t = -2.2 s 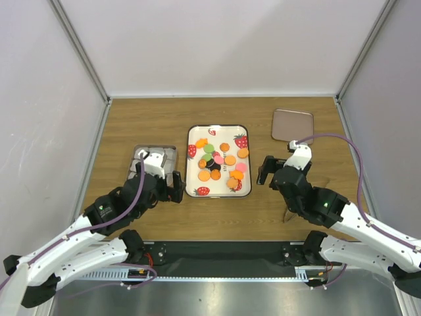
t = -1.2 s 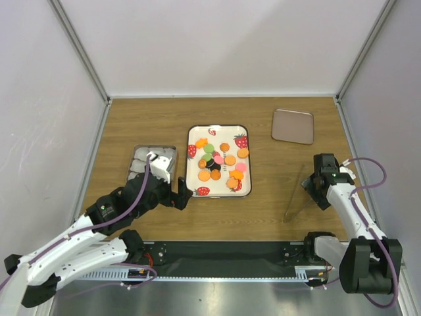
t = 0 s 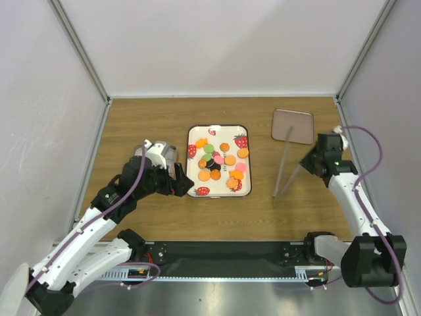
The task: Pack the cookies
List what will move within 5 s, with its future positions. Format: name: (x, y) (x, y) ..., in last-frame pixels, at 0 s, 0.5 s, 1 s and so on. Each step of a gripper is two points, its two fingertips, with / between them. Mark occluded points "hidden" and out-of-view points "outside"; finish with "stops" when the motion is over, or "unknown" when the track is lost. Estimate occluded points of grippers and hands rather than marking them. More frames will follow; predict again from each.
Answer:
metal tongs: (290, 163) (249, 145) (213, 133) (192, 125) (197, 122) (200, 121) (199, 121) (196, 121) (185, 122) (182, 125) (179, 127)
robot's left gripper: (174, 179)/(193, 183) (198, 156)/(207, 154) (197, 144)/(201, 142) (199, 145)/(200, 143) (190, 142)/(192, 140) (192, 142)/(192, 140) (188, 142)/(188, 139) (188, 142)/(186, 140) (191, 143)/(189, 142) stops
robot's right gripper: (302, 162)/(302, 162) (226, 114)/(226, 114) (197, 109)/(197, 109) (189, 123)/(189, 123) (204, 114)/(204, 114) (193, 116)/(193, 116) (199, 114)/(199, 114) (194, 113)/(194, 113) (181, 115)/(181, 115) (175, 121)/(175, 121) (175, 122)/(175, 122)

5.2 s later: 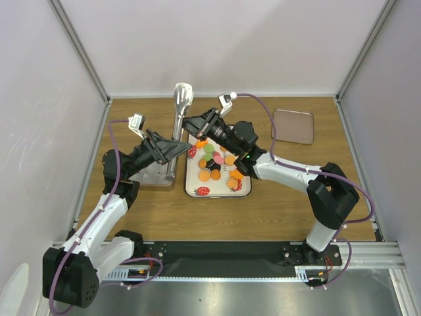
metal tongs: (178, 128) (181, 127) (184, 125) (188, 125) (193, 125) (202, 150) (194, 166) (191, 172) (191, 176) (189, 177) (188, 179)
robot's left gripper: (191, 145)/(190, 144) (192, 145)/(191, 144) (192, 146)/(191, 145) (192, 146)/(192, 145) (192, 147)/(194, 146) (200, 168)/(207, 169) (187, 182)/(195, 182) (183, 188)/(191, 189) (182, 190)/(191, 191) stops
robot's right gripper: (176, 120)/(176, 120) (180, 116)/(180, 116) (181, 116)/(181, 116) (194, 109)/(195, 112) (228, 107)/(231, 111) (250, 122)/(259, 125) (252, 133)/(262, 134) (250, 135)/(260, 136) (250, 137)/(260, 137) stops

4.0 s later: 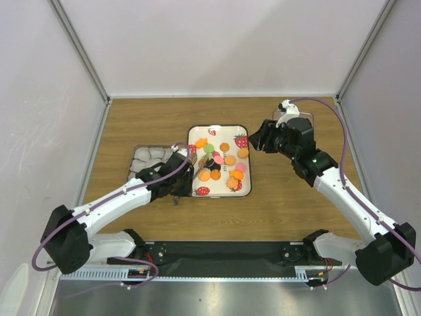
metal tongs: (191, 176) (189, 177) (188, 179) (187, 180) (186, 179) (186, 179) (187, 180) (186, 176) (184, 170) (173, 163) (150, 159)
orange swirl cookie: (202, 163) (200, 163) (198, 163) (197, 163) (197, 162) (197, 161) (197, 161) (196, 158) (196, 154) (185, 146) (156, 142)
robot's left gripper: (182, 190)/(191, 191) (182, 192)/(191, 193) (183, 192)/(190, 193) (181, 193)/(187, 194) (181, 191)/(187, 192) (181, 192)/(187, 193) (181, 193)/(187, 194) (181, 194)/(185, 194) (183, 186)/(187, 187) (171, 177)/(175, 177) (146, 172)/(150, 171)

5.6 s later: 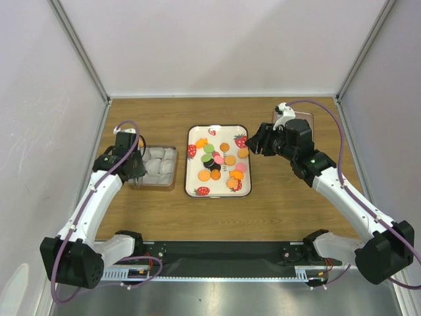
metal tongs: (137, 160) (138, 163) (139, 163) (145, 163) (172, 162) (193, 163) (195, 165) (196, 168) (197, 169) (197, 169) (196, 166)
orange swirl cookie: (139, 143) (140, 147) (141, 149) (141, 153) hidden hidden hidden (141, 155) stops
robot's left gripper: (135, 173)/(140, 172) (136, 175)/(140, 174) (136, 176)/(141, 175) (137, 176)/(142, 175) (168, 168)/(176, 169) (186, 176)/(196, 178) (188, 178)/(198, 180) (187, 181)/(197, 182) (189, 183)/(199, 184) (190, 183)/(198, 183) (189, 180)/(195, 180)

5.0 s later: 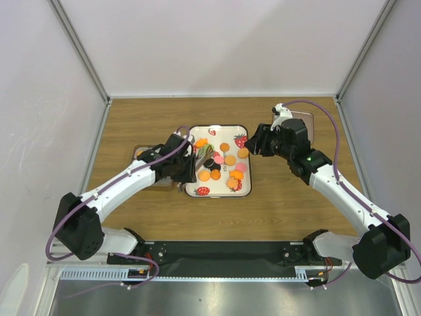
metal tongs: (196, 165) (178, 162) (159, 163) (149, 163) (150, 164) (163, 162) (189, 162) (192, 167) (196, 171) stops
green round cookie: (206, 151) (185, 147) (164, 149) (153, 149) (155, 152) (157, 155) hidden hidden hidden (157, 155) (157, 155)
robot's left gripper: (188, 180)/(195, 180) (157, 168)/(164, 167) (145, 177)/(152, 175) (146, 177)/(154, 176) (145, 177)/(155, 175) (153, 168)/(162, 167) (181, 179)/(191, 179) (186, 183)/(196, 184) (187, 185)/(197, 185) (189, 188)/(199, 188) (189, 189)/(198, 190)

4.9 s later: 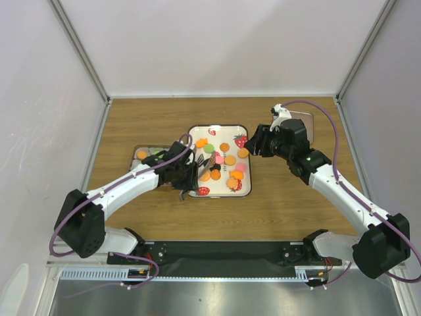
metal tongs: (197, 174) (195, 176) (189, 168) (168, 158) (161, 162) (161, 164) (162, 163) (164, 153) (198, 166) (206, 170) (207, 171)
black sandwich cookie: (207, 163) (205, 163) (198, 154) (175, 142) (167, 147) (167, 151) (170, 155) (170, 155) hidden hidden hidden
robot's left gripper: (189, 189)/(198, 190) (189, 191)/(196, 191) (188, 181)/(194, 181) (160, 170)/(167, 169) (155, 178)/(162, 177) (157, 178)/(164, 177) (156, 179)/(165, 178) (158, 169)/(167, 168) (191, 179)/(200, 181) (197, 181)/(206, 183) (196, 181)/(206, 184)

